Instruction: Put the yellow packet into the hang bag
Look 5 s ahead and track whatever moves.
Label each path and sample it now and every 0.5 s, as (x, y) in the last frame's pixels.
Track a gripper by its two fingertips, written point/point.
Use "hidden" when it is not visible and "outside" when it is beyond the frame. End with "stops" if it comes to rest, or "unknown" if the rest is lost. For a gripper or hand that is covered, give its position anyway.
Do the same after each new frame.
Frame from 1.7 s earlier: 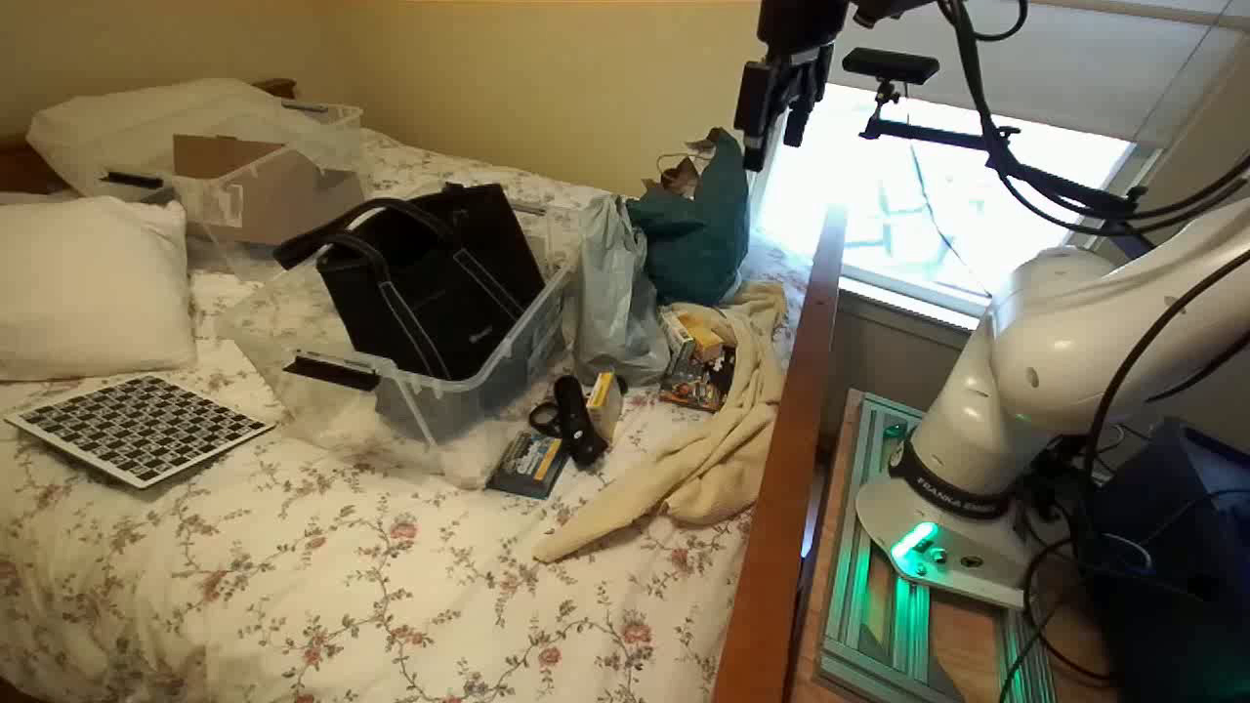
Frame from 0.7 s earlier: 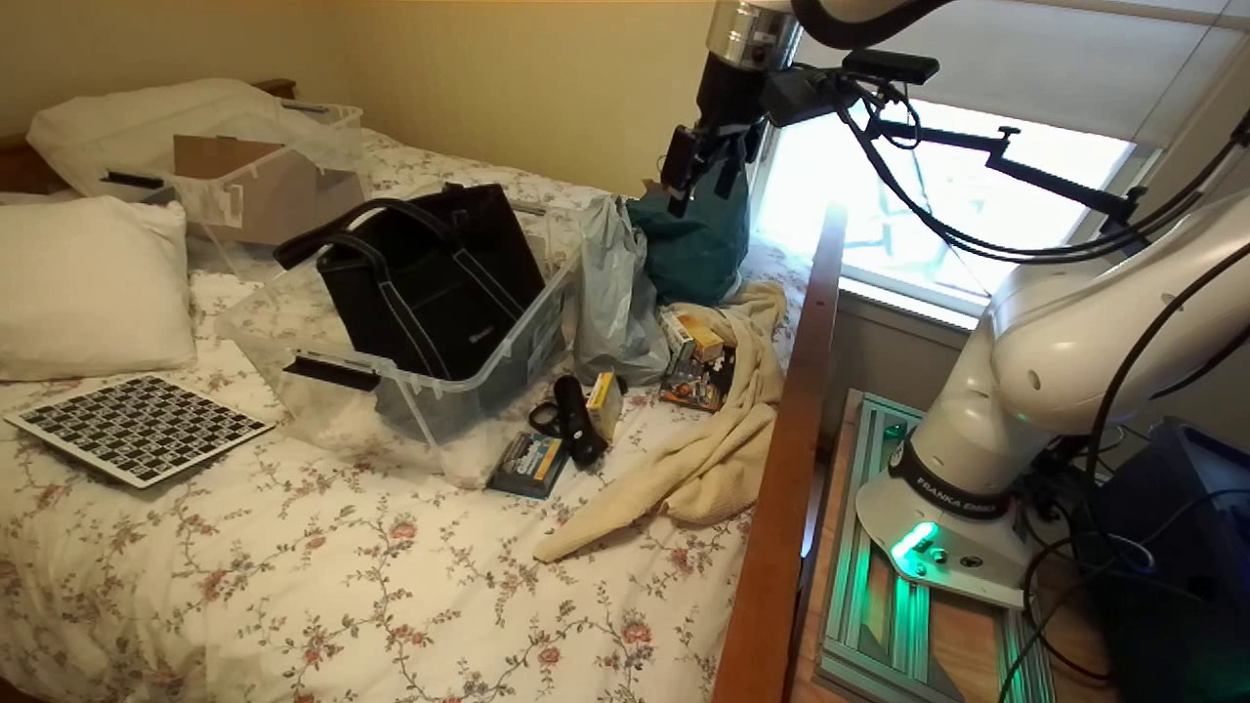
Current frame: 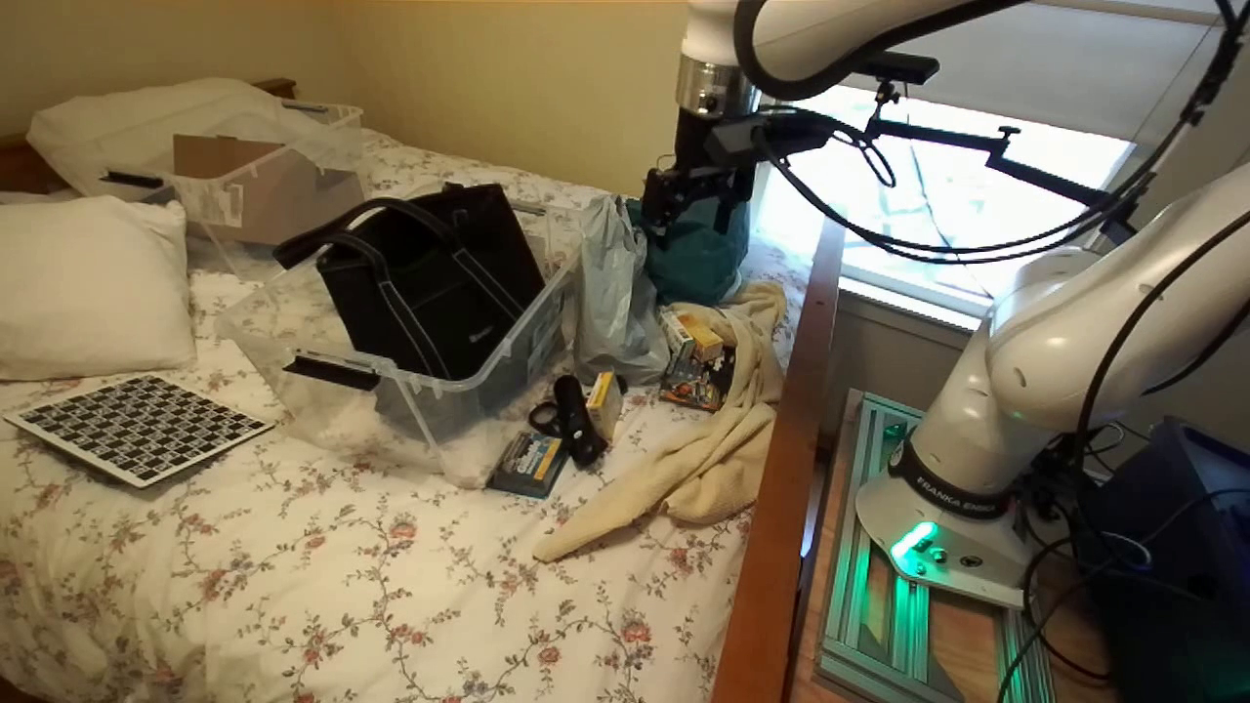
gripper: (718, 229)/(665, 245) (712, 265)/(653, 276) (710, 270)/(651, 282) (665, 322)/(610, 335) (656, 332)/(602, 344) (659, 353)/(606, 364) (636, 371)/(583, 374) (630, 384)/(579, 384) (622, 399)/(590, 399) (626, 395)/(577, 394) (620, 398)/(578, 399)

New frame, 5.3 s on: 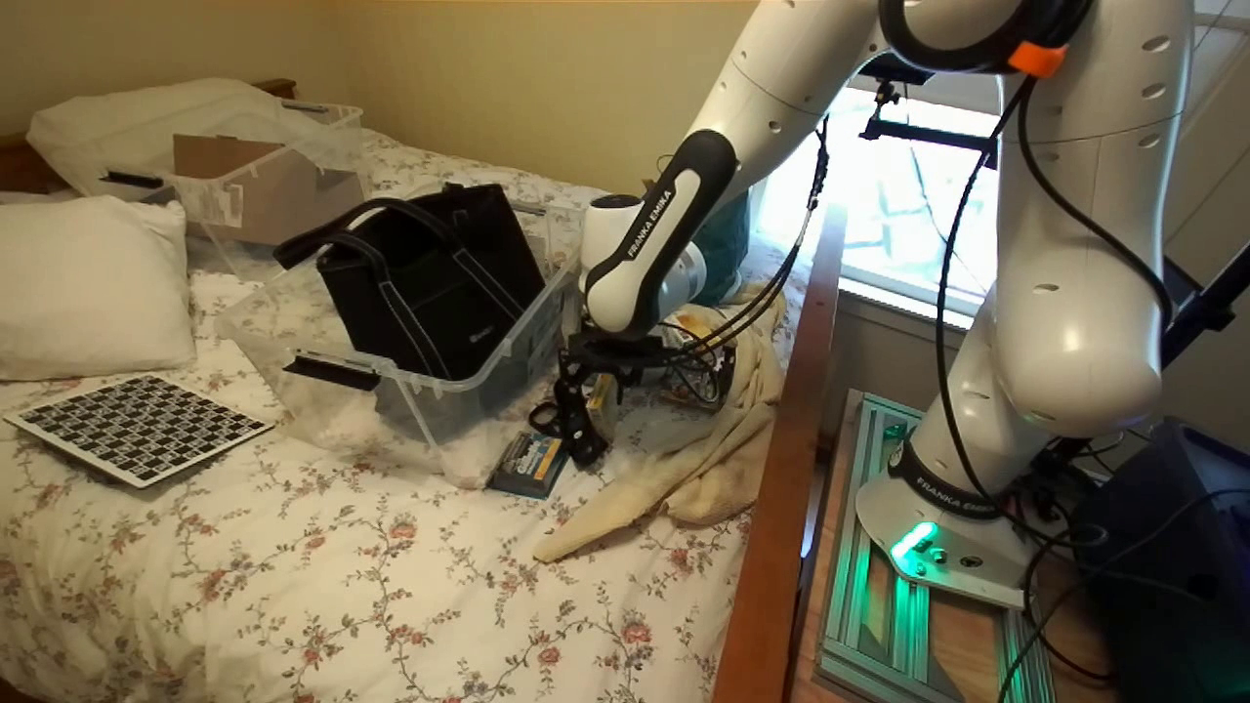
yellow packet: (603, 406) (606, 396) (609, 385) (611, 373) (609, 339) (607, 306) (594, 273) (550, 244) (516, 227) (514, 224) (492, 221)
gripper: (617, 401)/(579, 401) (611, 411)/(595, 411) (615, 406)/(605, 407) (616, 373)/(606, 374) (631, 338)/(620, 339) (623, 298)/(612, 299) (602, 253)/(590, 254) (563, 214)/(551, 214) (528, 214)/(517, 214) (527, 212)/(516, 212) (504, 208)/(492, 207)

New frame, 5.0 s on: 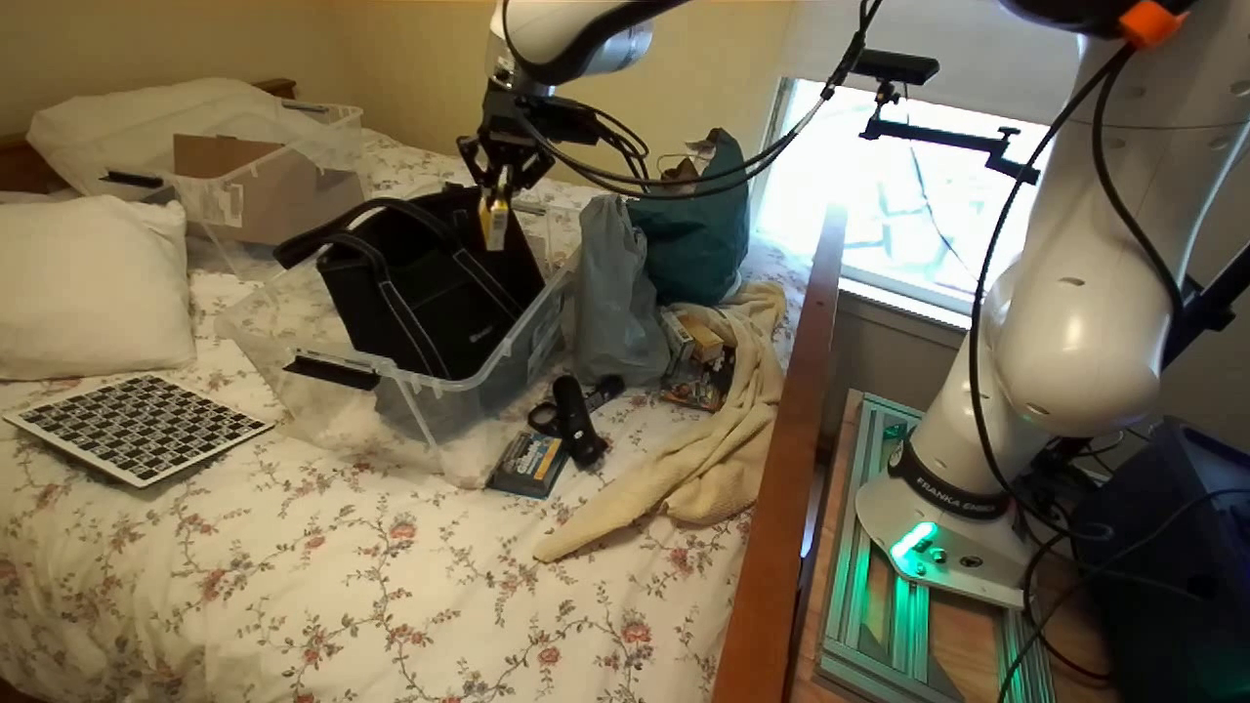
yellow packet: (492, 221) (472, 226) (451, 230) (441, 245) (435, 256) (445, 267) (451, 271) (442, 279) (444, 295) stops
gripper: (504, 208)/(492, 207) (479, 217)/(467, 215) (456, 222)/(445, 219) (445, 237)/(433, 233) (440, 250)/(429, 246) (448, 270)/(437, 267) (459, 273)/(448, 272) (446, 280)/(435, 279) (457, 297)/(435, 294) (447, 260)/(398, 246) (450, 228)/(395, 212)

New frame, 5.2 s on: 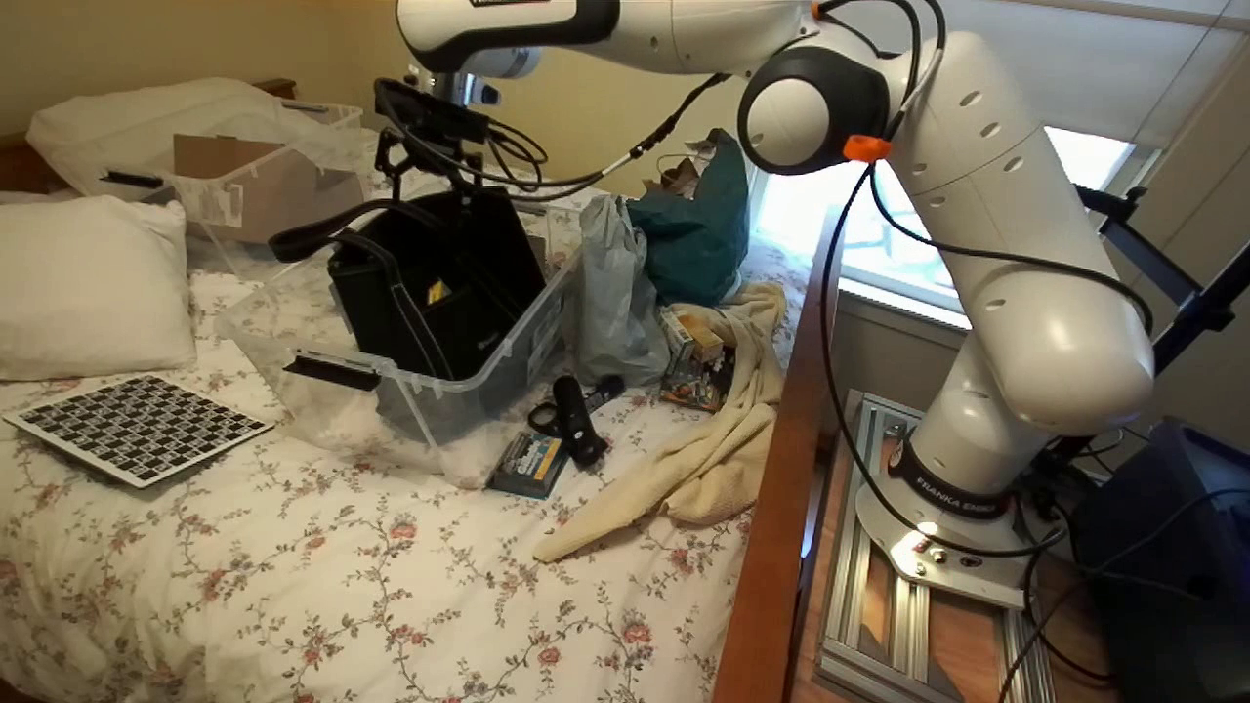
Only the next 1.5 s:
gripper: (457, 216)/(400, 202) (483, 202)/(426, 198) (503, 204)/(449, 207) (520, 213)/(468, 220)

